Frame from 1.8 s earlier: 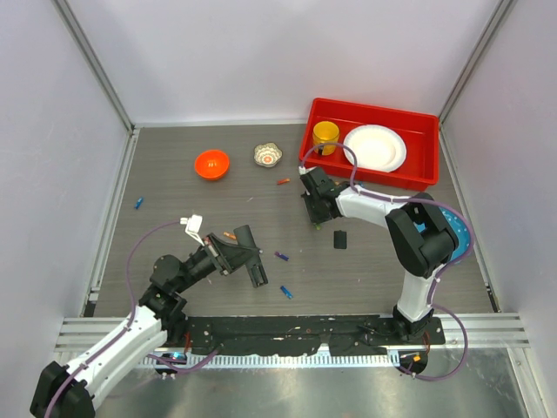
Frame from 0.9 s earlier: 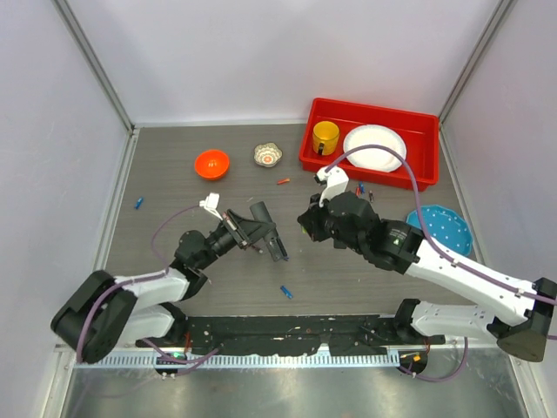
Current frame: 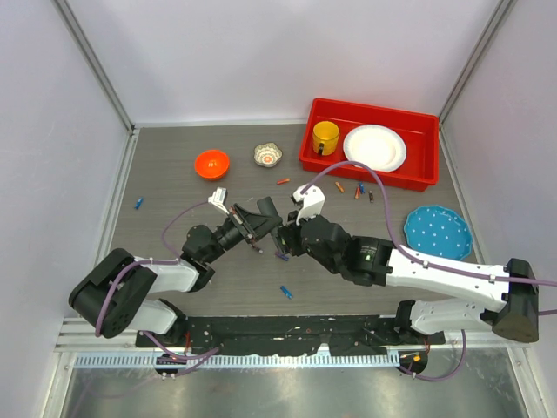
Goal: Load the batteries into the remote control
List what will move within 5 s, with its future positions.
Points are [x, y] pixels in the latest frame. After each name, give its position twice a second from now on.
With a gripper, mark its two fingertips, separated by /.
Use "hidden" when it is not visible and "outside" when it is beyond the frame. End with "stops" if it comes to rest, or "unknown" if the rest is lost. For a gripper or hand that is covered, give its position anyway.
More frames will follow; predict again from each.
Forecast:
robot's right gripper: [282, 229]/[283, 229] [281, 233]/[282, 233] [278, 237]/[280, 237] [277, 241]/[278, 240] [275, 242]/[280, 240] [274, 243]/[282, 240] [273, 241]/[284, 236] [276, 239]/[289, 234] [276, 232]/[299, 225] [292, 223]/[312, 230] [280, 226]/[296, 234]

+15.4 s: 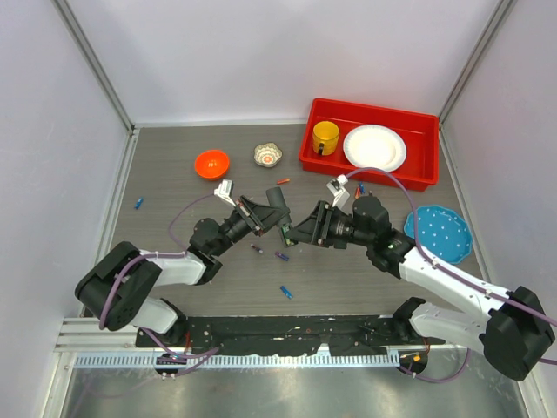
robot's right gripper: [286, 235]/[292, 236] [287, 240]/[291, 241] [285, 239]/[289, 240] [297, 228]/[312, 226] [289, 234]/[310, 224] [280, 231]/[300, 221] [274, 237]/[291, 228] [275, 236]/[287, 229] [278, 234]/[286, 229] [277, 233]/[286, 229] [270, 234]/[291, 224]

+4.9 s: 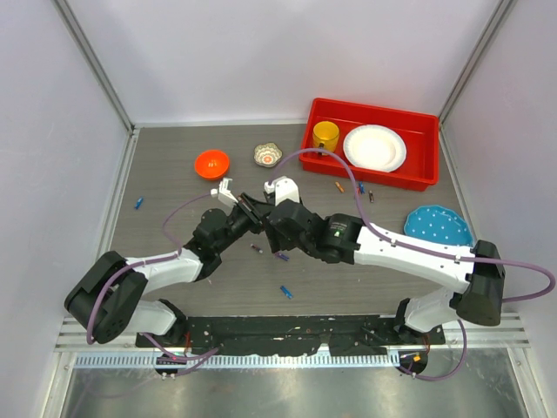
black remote control: [279, 219] [274, 213] [242, 218] [234, 236] [234, 239] [234, 241] [235, 241] [237, 239] [238, 238] [239, 236] [252, 222]
green battery: hidden [279, 230] [249, 237] [240, 254] [240, 258] [240, 259] [241, 259] [242, 257] [244, 256] [245, 254] [259, 240]
purple battery: [282, 256] [282, 256] [282, 256] [282, 256] hidden hidden hidden hidden hidden hidden [295, 216]
robot's left gripper: [284, 208]/[285, 206] [278, 206]/[279, 204] [247, 210]/[247, 208] [239, 228]/[239, 227] [239, 231]/[239, 230] [240, 232]/[239, 231] [240, 233]/[240, 231] [242, 230]/[242, 228] [243, 230]/[243, 228] [244, 230]/[244, 228] [257, 213]/[257, 212]
robot's right gripper: [270, 235]/[289, 226] [309, 210]/[333, 205] [299, 254]/[316, 248] [279, 248]/[293, 239] [281, 254]/[290, 247] [281, 258]/[288, 252] [285, 254]/[287, 253] [311, 246]/[312, 245] [310, 247]/[317, 246] [314, 247]/[315, 247] [300, 219]/[301, 219]

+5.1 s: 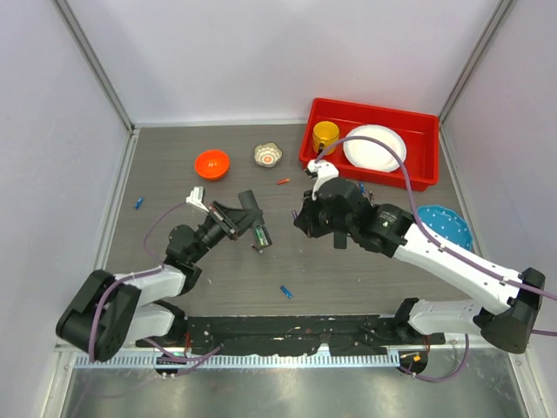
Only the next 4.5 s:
purple battery: [295, 216] [283, 239] [274, 244] [269, 239] [267, 238] [267, 238] [267, 238] [267, 238] [268, 239] [271, 241]
robot's right gripper: [298, 222]/[299, 222] [286, 252]/[287, 252] [276, 252]/[277, 252] [273, 248]/[274, 247] [272, 244]/[273, 244] [271, 242]/[272, 241] [270, 243]/[275, 242] stops

